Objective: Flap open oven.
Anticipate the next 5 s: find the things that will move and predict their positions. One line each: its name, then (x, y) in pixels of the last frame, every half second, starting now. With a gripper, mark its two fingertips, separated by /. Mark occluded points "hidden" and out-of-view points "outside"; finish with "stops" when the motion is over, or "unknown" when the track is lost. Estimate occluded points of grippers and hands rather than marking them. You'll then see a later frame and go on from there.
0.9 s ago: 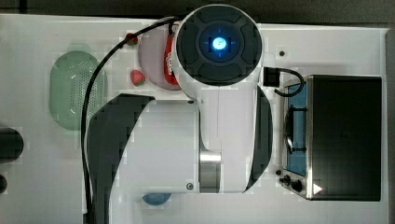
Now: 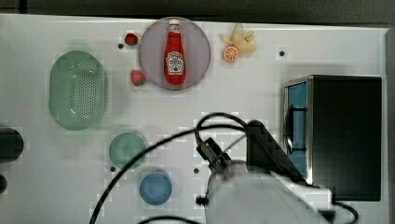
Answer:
blue oven door with black handle: (296, 129) (296, 129) (296, 129) (296, 129) (296, 129) (296, 129) (296, 129) (296, 129) (296, 129) (281, 128) (267, 128)
gripper: (237, 183)/(215, 153) (231, 172)/(223, 160) (260, 162)/(248, 153) (292, 152)/(280, 147) (313, 141)/(301, 138) (305, 136)/(295, 135) (307, 131)/(297, 129) (305, 130)/(294, 129) (297, 128)/(286, 129) (273, 126)/(264, 127) (247, 128)/(240, 129)

